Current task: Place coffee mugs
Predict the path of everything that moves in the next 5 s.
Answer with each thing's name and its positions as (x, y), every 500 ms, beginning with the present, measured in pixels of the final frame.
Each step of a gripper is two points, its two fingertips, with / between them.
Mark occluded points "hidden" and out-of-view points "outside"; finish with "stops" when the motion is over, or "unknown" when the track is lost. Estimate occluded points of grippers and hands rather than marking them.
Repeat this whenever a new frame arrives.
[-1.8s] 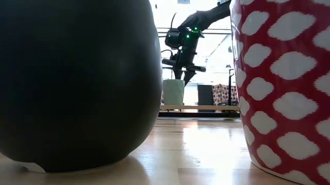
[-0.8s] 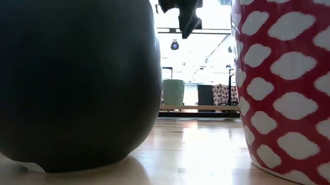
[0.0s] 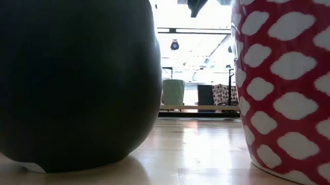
blue mug: hidden hidden hidden hidden hidden hidden hidden (156, 47) (155, 66) (152, 72) hidden
right gripper: (192, 17)/(195, 17) (200, 37)/(203, 38) (202, 43)/(205, 43) (202, 43)/(205, 43) (200, 43)/(203, 44) outside outside outside outside outside outside
left gripper: outside outside outside outside outside outside outside (147, 39)/(149, 39) (147, 59)/(150, 59) (145, 66)/(148, 66) (143, 66)/(145, 66)

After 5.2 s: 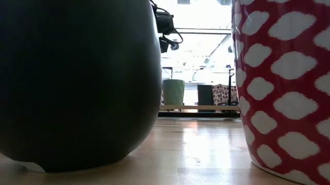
blue mug: hidden (152, 77) (154, 83) (154, 85) (154, 86) (154, 87) (154, 88) (157, 89) stops
left gripper: (143, 67)/(145, 67) (146, 69)/(148, 69) (149, 76)/(152, 76) (149, 78)/(152, 78) (149, 78)/(152, 78) (150, 79)/(152, 79) (148, 79)/(156, 79) (149, 79)/(160, 79) (152, 73)/(163, 74) (156, 65)/(166, 66) (146, 48)/(155, 49)

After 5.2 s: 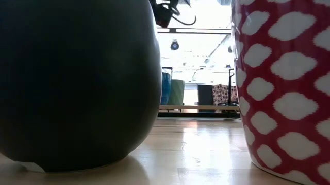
yellow dotted mug: hidden hidden hidden hidden hidden (244, 90) (202, 53) (211, 69) (206, 86) (203, 90) (203, 90)
right gripper: outside outside outside outside outside (252, 78)/(254, 79) (210, 46)/(212, 47) (216, 64)/(217, 65) (211, 81)/(212, 82) (209, 83)/(211, 84) (210, 74)/(213, 75)

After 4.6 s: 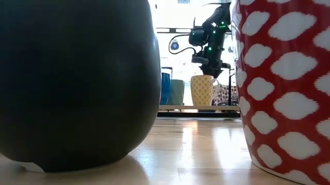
right gripper: (209, 83)/(211, 84) (211, 72)/(214, 73) (212, 61)/(217, 62) (213, 72)/(216, 73) (205, 79)/(208, 80) (204, 79)/(207, 80) (201, 79)/(205, 80) (202, 78)/(206, 80) (207, 79)/(211, 80) (210, 80)/(213, 80) (204, 79)/(207, 79)

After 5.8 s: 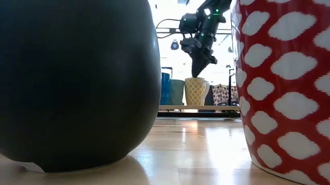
blue mug: (159, 89) (159, 89) (159, 89) (156, 89) (152, 89) stops
right gripper: (193, 77)/(196, 78) (180, 72)/(184, 73) (174, 76)/(177, 77) (169, 78)/(172, 80) (164, 75)/(167, 77) (162, 75)/(165, 76) (162, 83)/(165, 84) (192, 74)/(194, 75) (209, 68)/(211, 70) outside outside

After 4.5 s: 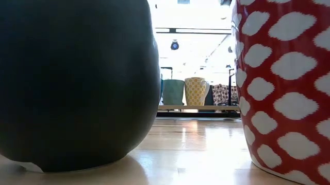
brown starburst-patterned mug: hidden hidden hidden hidden hidden hidden hidden (186, 51) (190, 60) (189, 75) (179, 80)
left gripper: outside outside (104, 70)/(113, 71) (108, 83)/(116, 84) (113, 86)/(116, 87) (114, 85)/(116, 86) (124, 77)/(126, 78) (171, 52)/(174, 53) (194, 53)/(197, 54) (193, 68)/(195, 69) (184, 73)/(187, 75)

